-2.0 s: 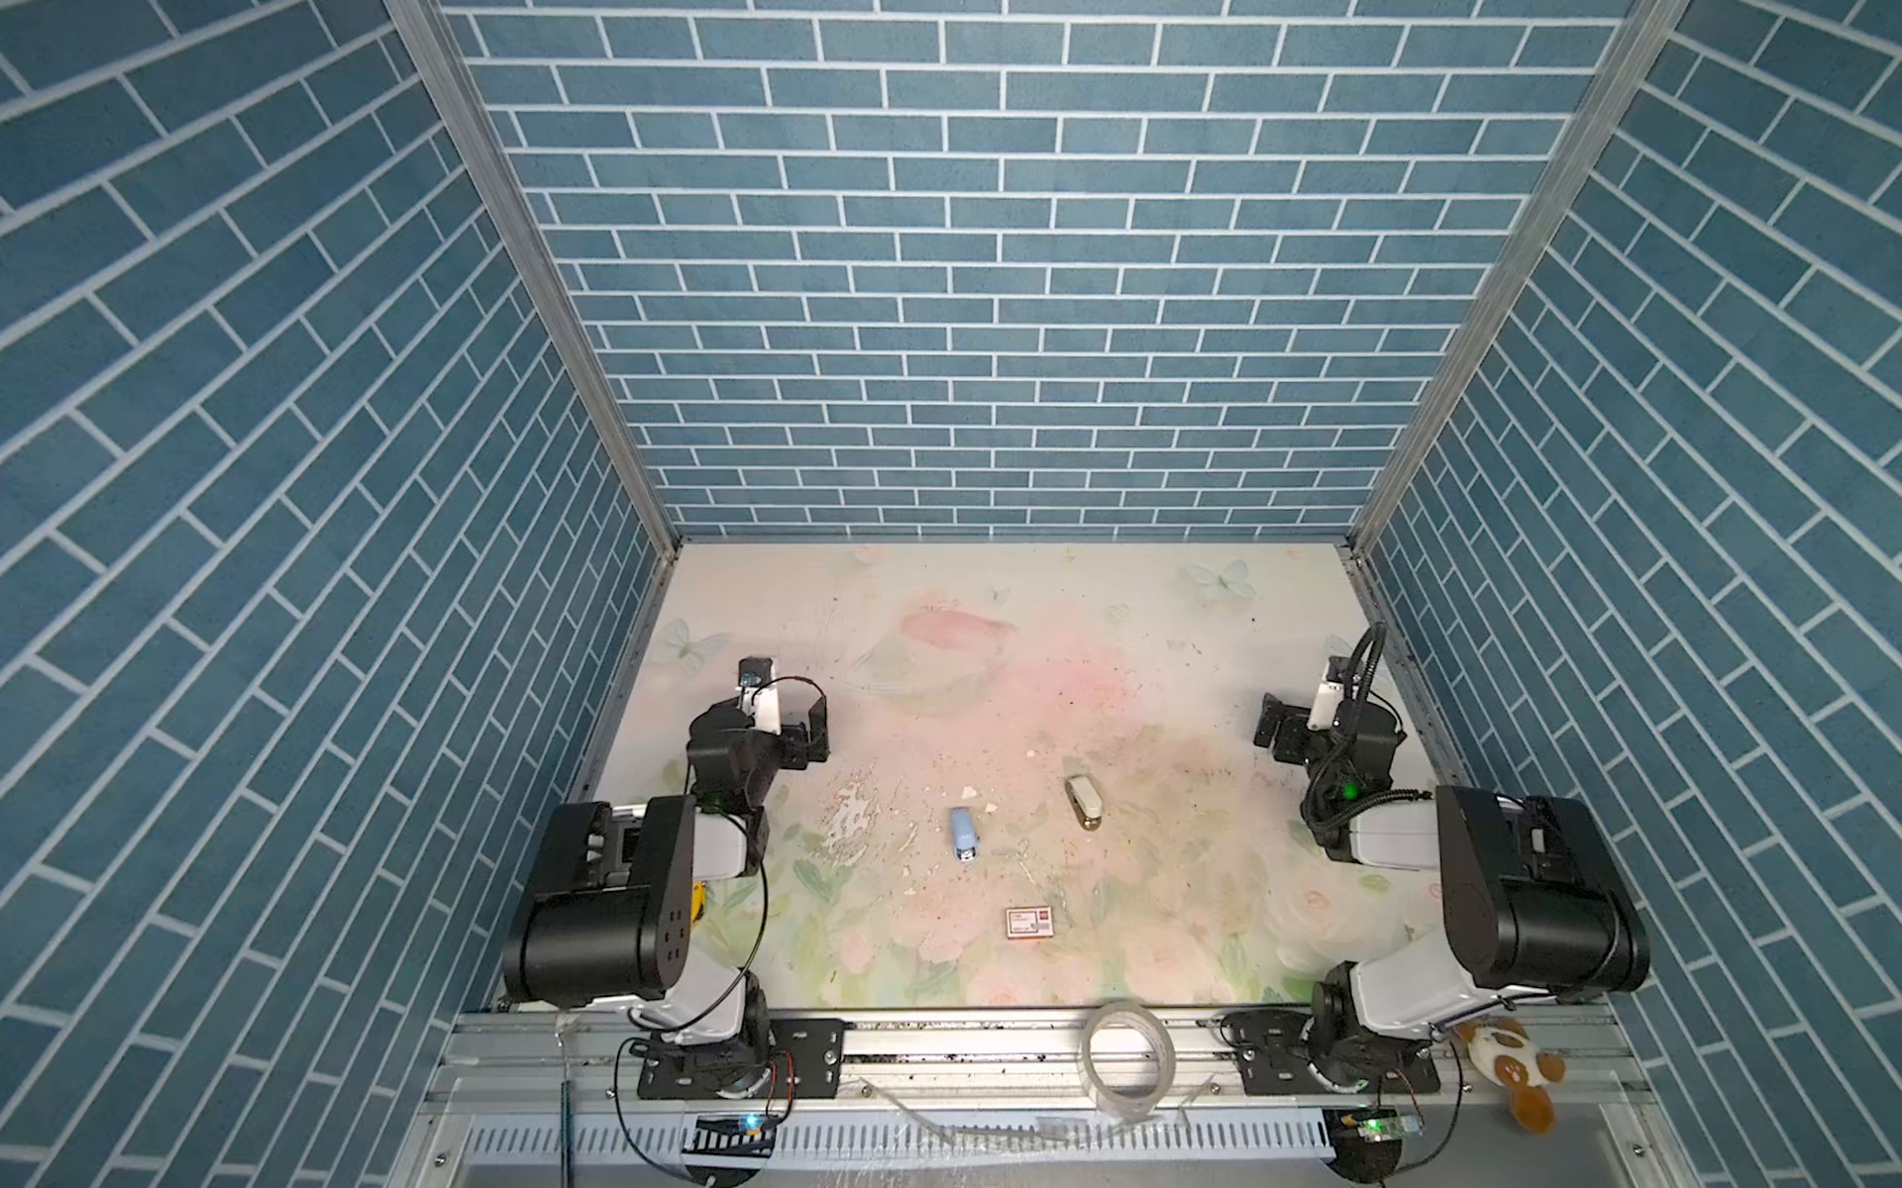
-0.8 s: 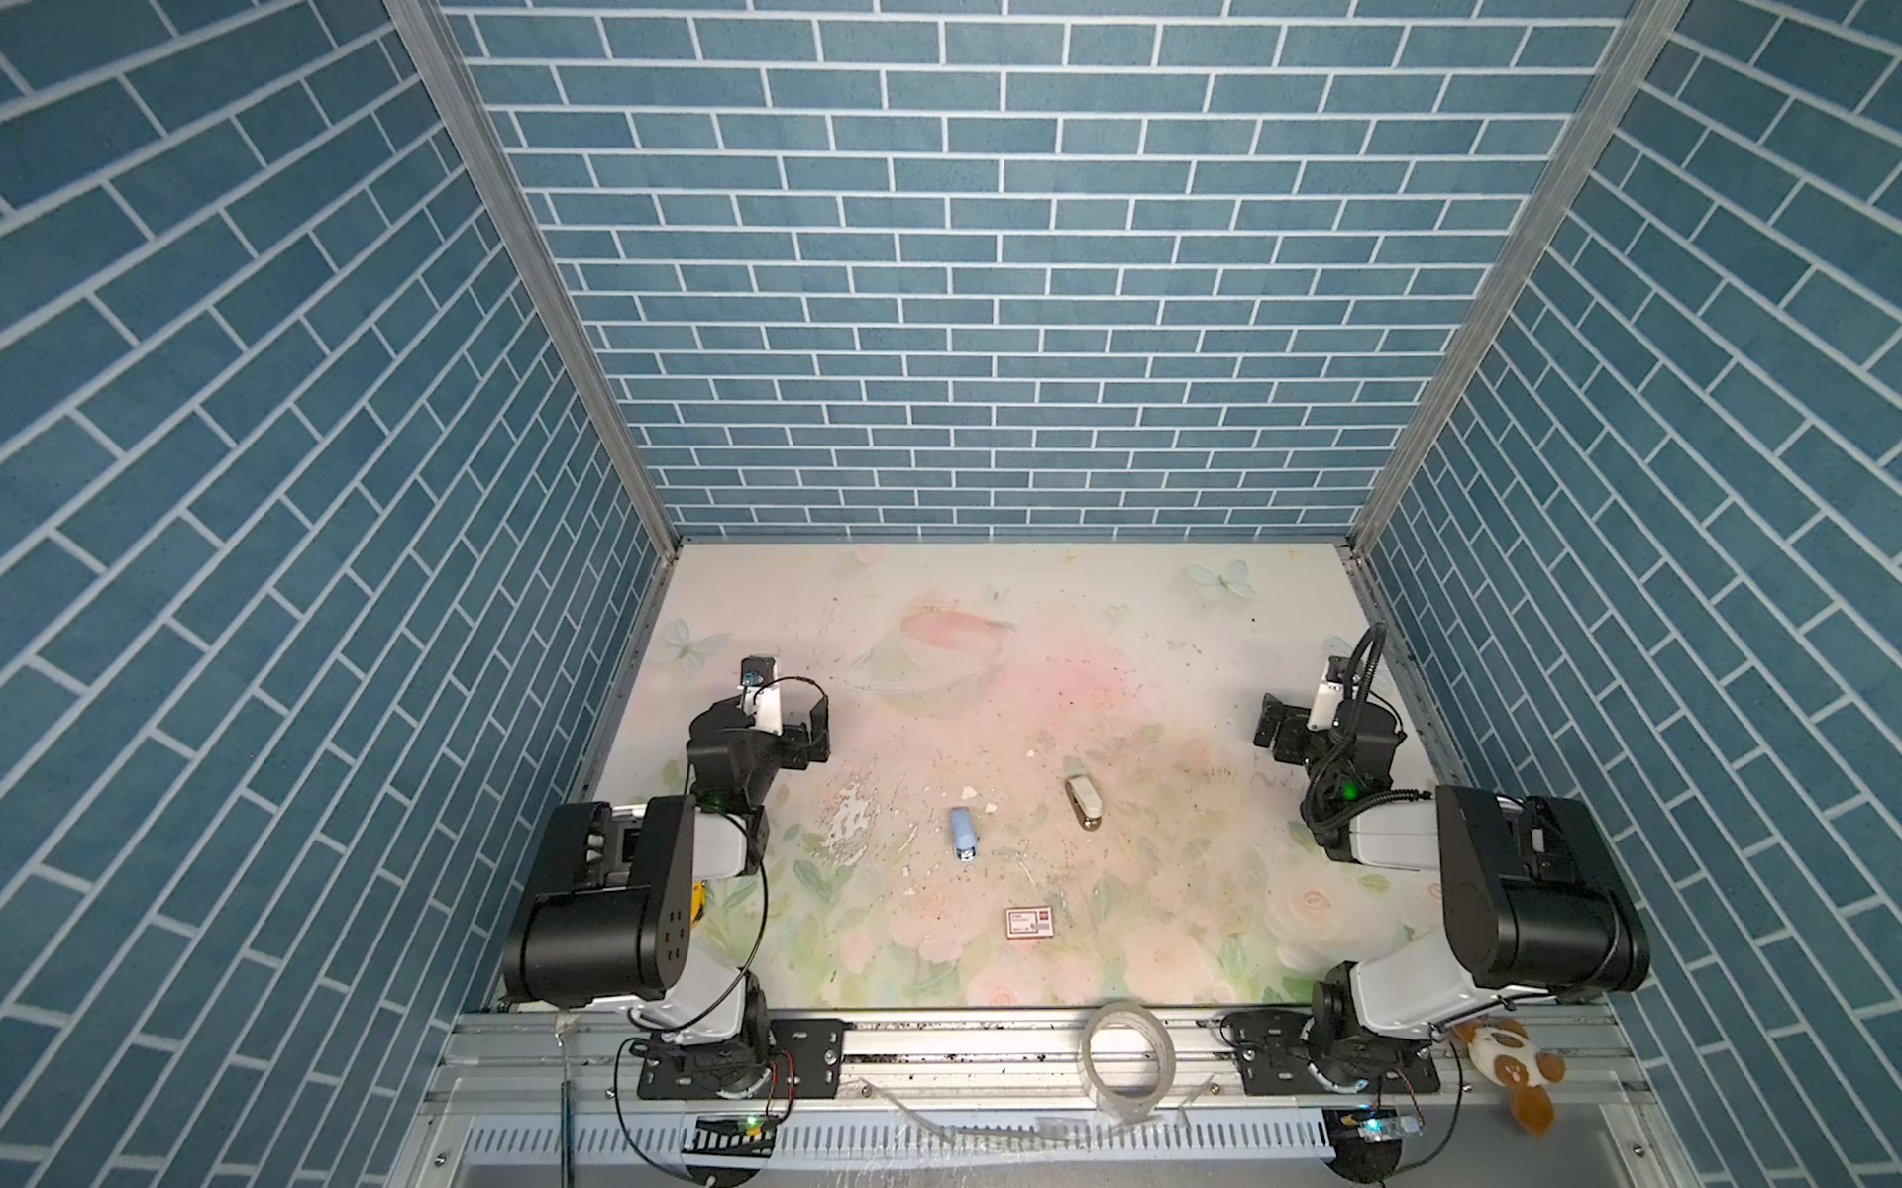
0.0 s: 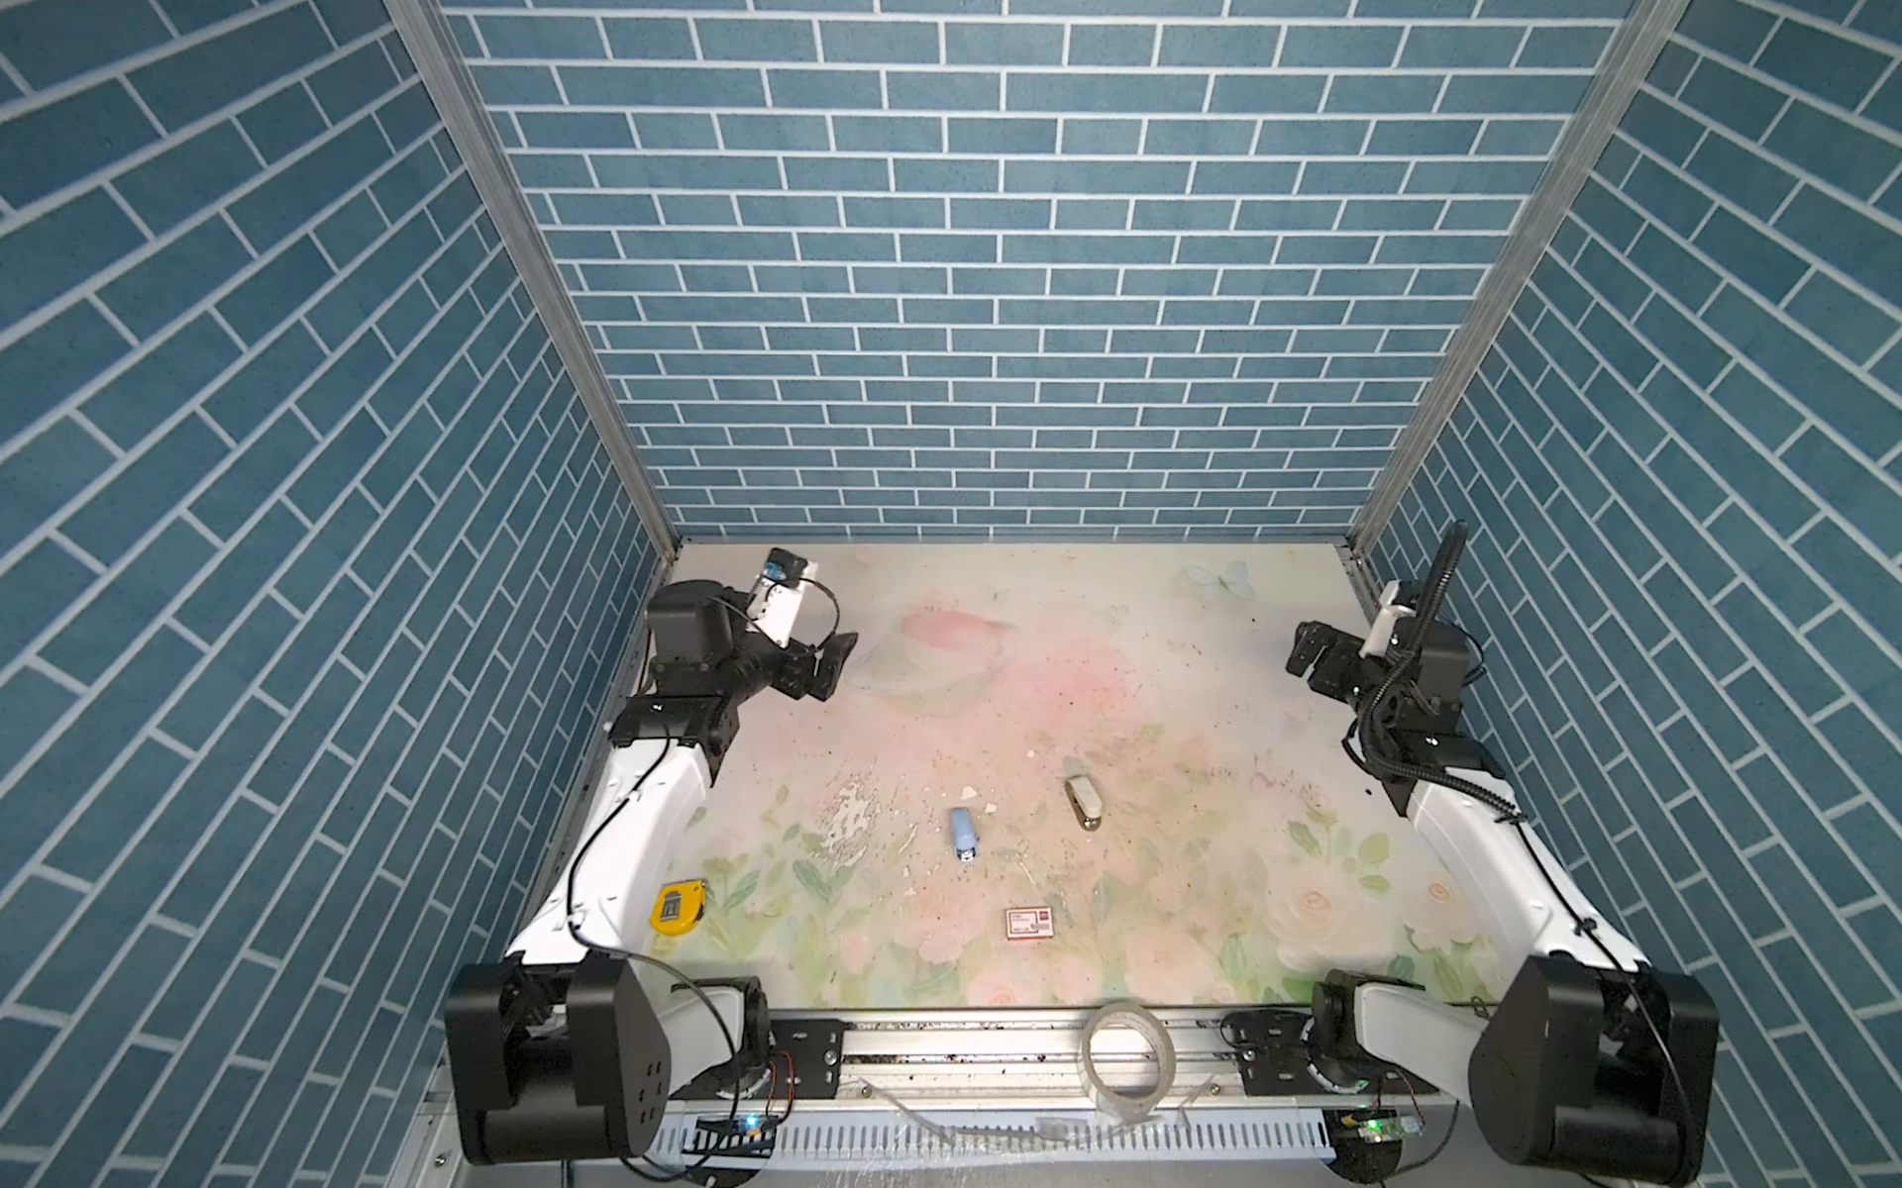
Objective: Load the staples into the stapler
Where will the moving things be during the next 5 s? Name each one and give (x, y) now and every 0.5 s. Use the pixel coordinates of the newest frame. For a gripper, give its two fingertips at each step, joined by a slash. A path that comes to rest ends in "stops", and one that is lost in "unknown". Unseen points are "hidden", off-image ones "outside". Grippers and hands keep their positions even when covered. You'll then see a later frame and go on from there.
red and white staple box: (1028, 924) (1028, 924) (1028, 924) (1028, 924) (1028, 924) (1028, 924) hidden hidden hidden (1061, 903) (1059, 901)
robot's left gripper: (790, 604)/(856, 639) (957, 784)/(975, 864) (1000, 868)/(1006, 945) (1018, 884)/(1021, 953) (1023, 889)/(1026, 958) (1021, 894)/(1023, 957) (1027, 899)/(1029, 941) (1036, 898)/(1038, 931) (1068, 879)/(1071, 914) (1046, 867)/(1053, 917) (1041, 870)/(1049, 913)
robot's right gripper: (1299, 629)/(1368, 655) (1200, 756)/(1229, 784) (1194, 803)/(1212, 825) (1194, 807)/(1210, 828) (1195, 810)/(1211, 831) (1196, 815)/(1212, 836) (1196, 815)/(1211, 836) (1196, 816)/(1211, 836) (1192, 822)/(1206, 844) (1177, 827)/(1189, 850) (1144, 852)/(1157, 872)

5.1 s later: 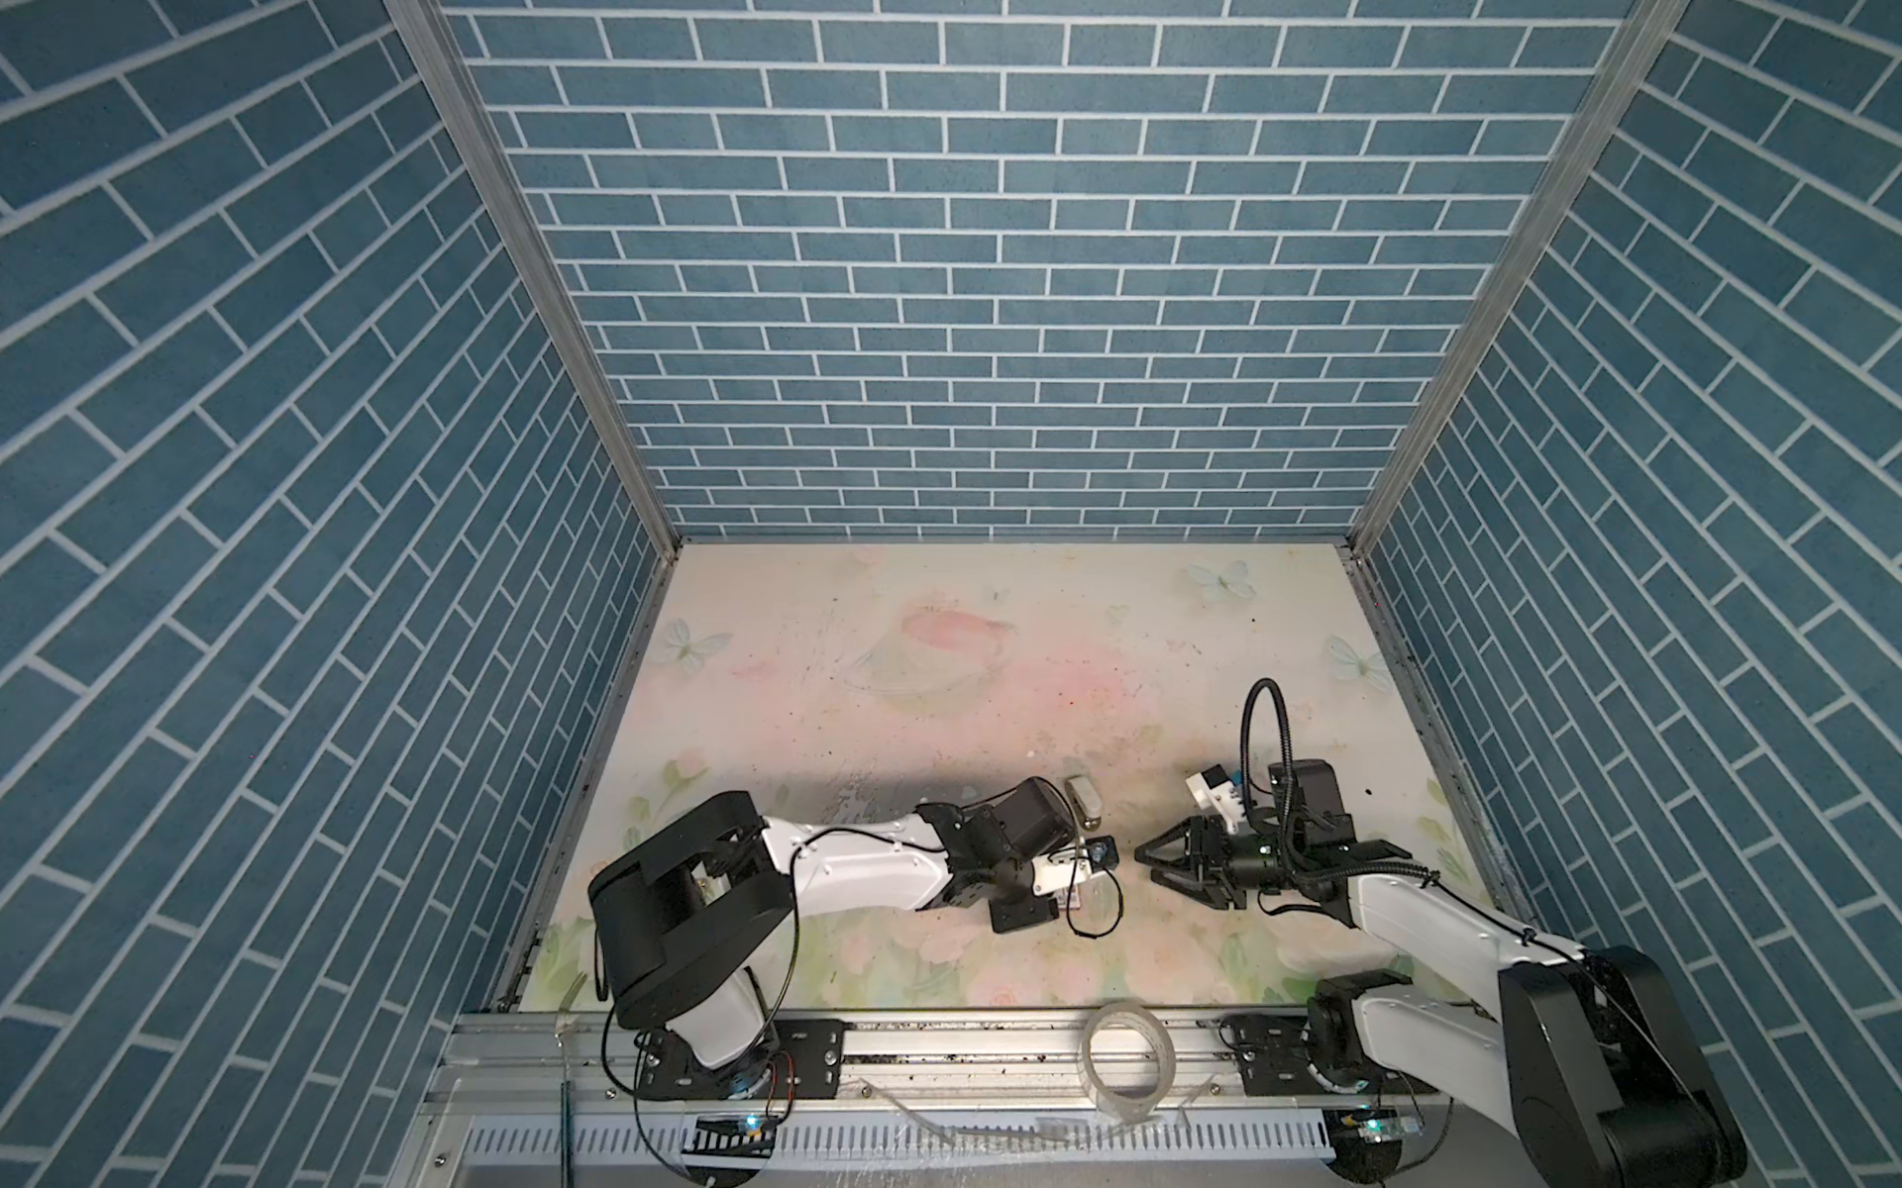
robot's right gripper: (1135, 855)/(1149, 874) (1108, 856)/(1123, 871) (1091, 867)/(1107, 881) (1073, 875)/(1088, 889) stops

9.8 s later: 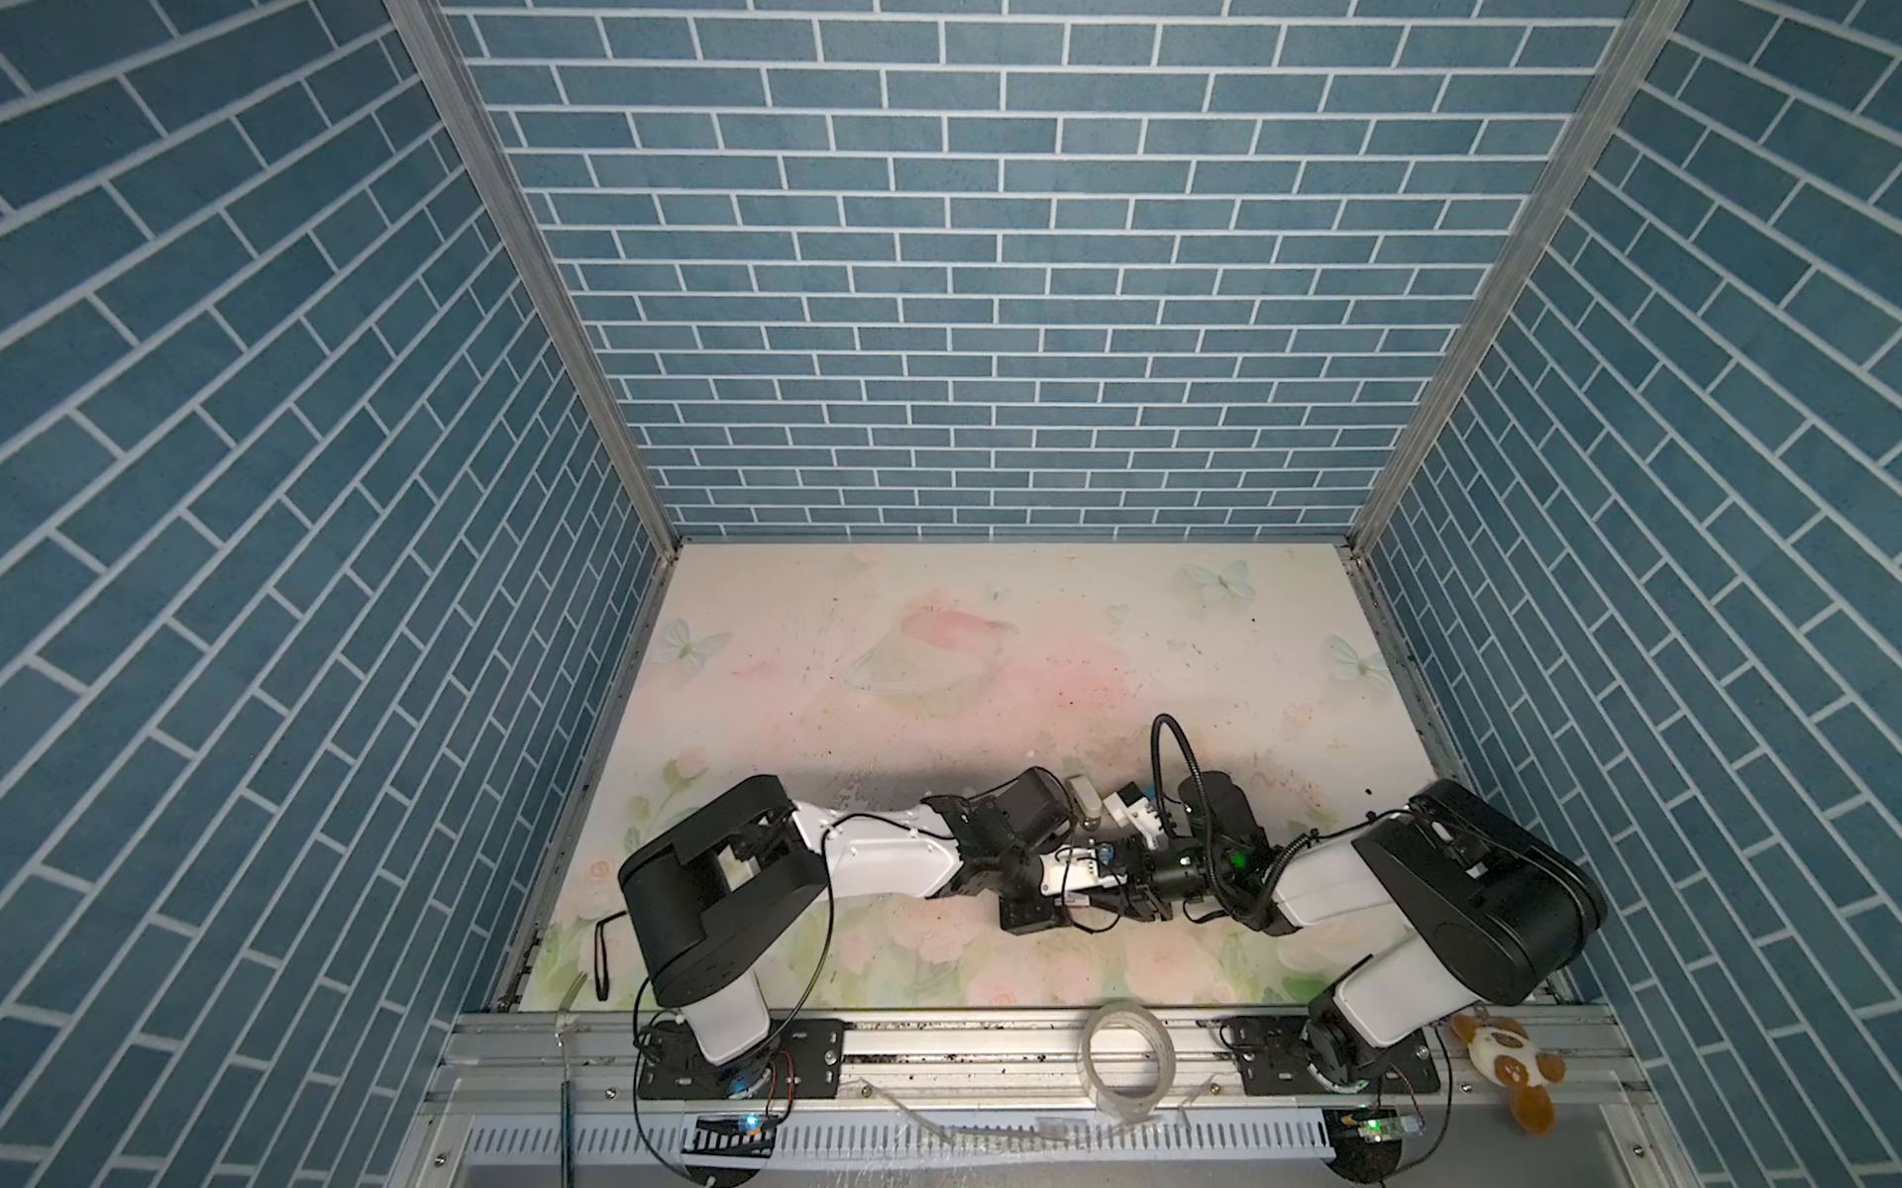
red and white staple box: (1076, 897) (1073, 897) (1073, 897) (1073, 897) (1076, 897) (1076, 897) (1078, 897) (1081, 897) (1087, 897) (1105, 897) (1123, 895)
robot's right gripper: (1066, 886)/(1077, 898) (1068, 888)/(1080, 899) (1068, 888)/(1080, 899) (1070, 887)/(1082, 898) (1078, 892)/(1089, 902) (1080, 894)/(1090, 902) (1089, 890)/(1096, 896) (1096, 892)/(1097, 894) (1104, 892)/(1104, 892) (1120, 891)/(1120, 891) (1148, 894)/(1149, 895)

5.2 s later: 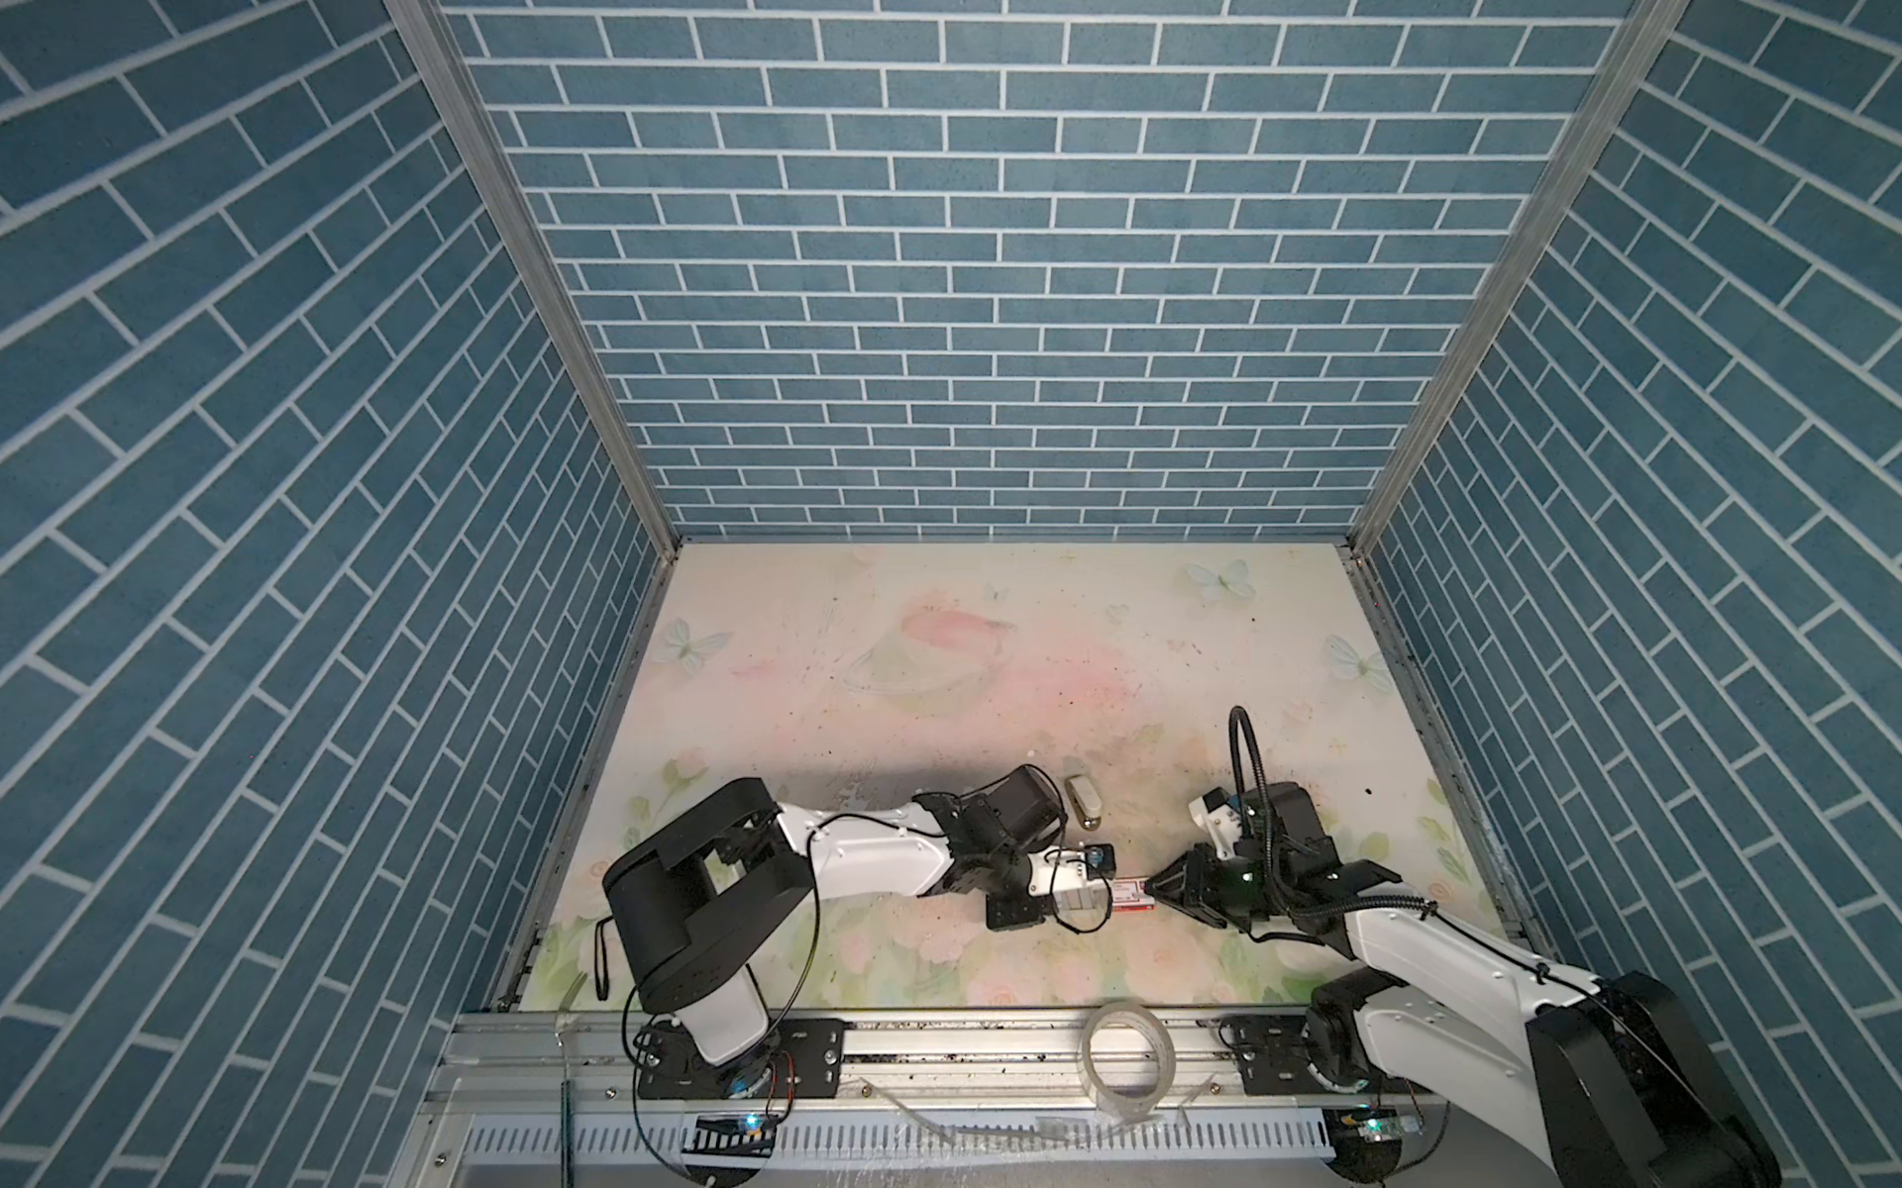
robot's left gripper: (1050, 890)/(1051, 913) (1048, 883)/(1051, 921) (1048, 874)/(1051, 928) (1046, 866)/(1049, 935) (1074, 769)/(1078, 839) (1073, 733)/(1068, 795) (1090, 748)/(1074, 801) (1088, 787)/(1062, 833) (1100, 793)/(1075, 833) stops
robot's right gripper: (1147, 888)/(1155, 894) (1146, 876)/(1160, 885) (1148, 868)/(1163, 877) (1151, 857)/(1166, 867) (1169, 812)/(1188, 824) (1183, 797)/(1204, 807) (1189, 794)/(1211, 806) (1200, 810)/(1221, 824) stops

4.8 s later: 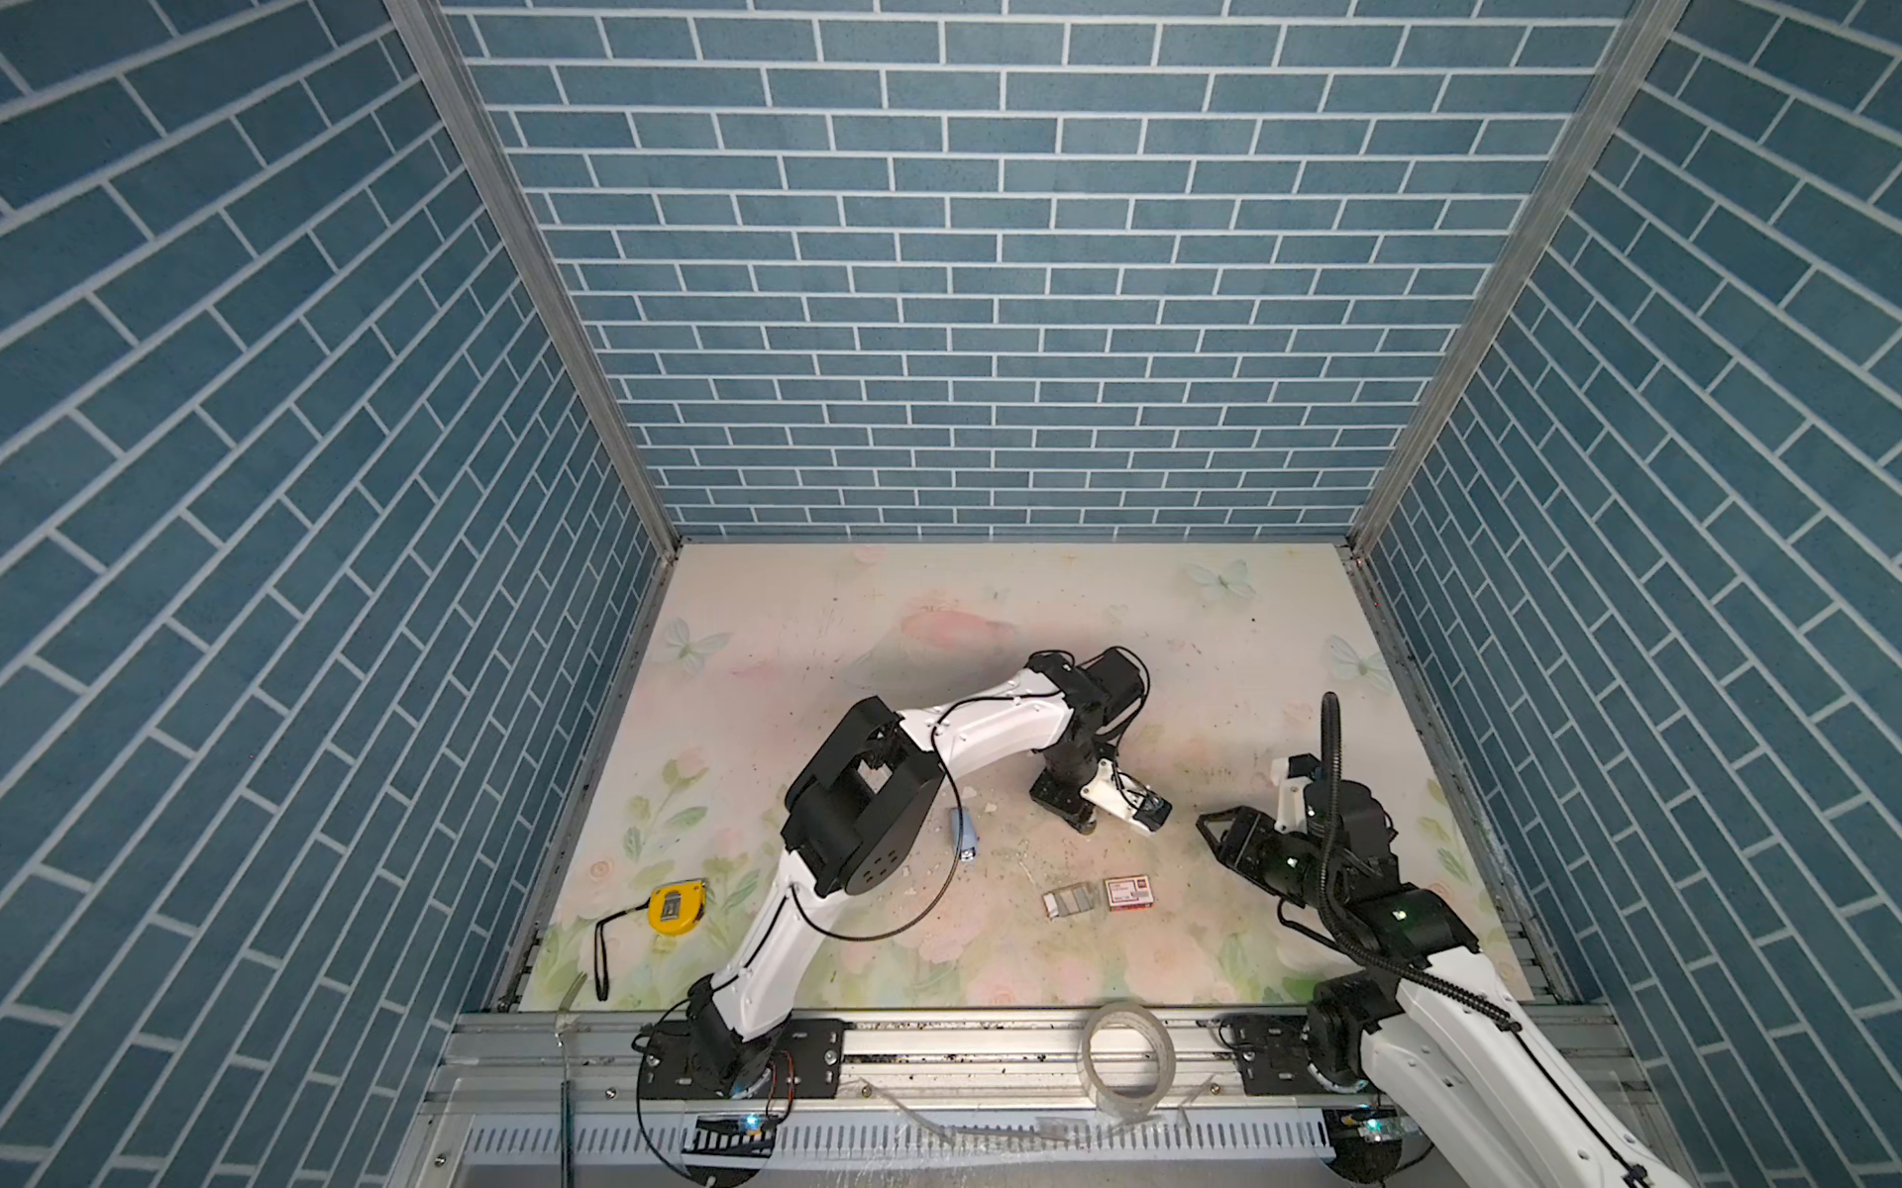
beige mini stapler: (1082, 805) (1082, 805) (1082, 805) (1082, 802) (1085, 797) (1091, 792) (1097, 784) (1106, 769) (1104, 763) (1095, 768) (1091, 772)
robot's left gripper: (1094, 802)/(1078, 828) (1096, 797)/(1079, 825) (1090, 804)/(1080, 820) (1091, 797)/(1084, 812) (1101, 787)/(1096, 803) (1109, 780)/(1106, 796) (1112, 774)/(1110, 791) (1125, 743)/(1126, 759) (1125, 742)/(1125, 758) (1114, 749)/(1112, 765) (1110, 759)/(1108, 776)
robot's right gripper: (1200, 822)/(1221, 835) (1196, 824)/(1217, 838) (1195, 824)/(1216, 837) (1165, 817)/(1183, 829) (1127, 783)/(1137, 791) (1123, 791)/(1130, 797) (1122, 796)/(1127, 801) (1115, 787)/(1120, 791) (1122, 783)/(1130, 789) stops

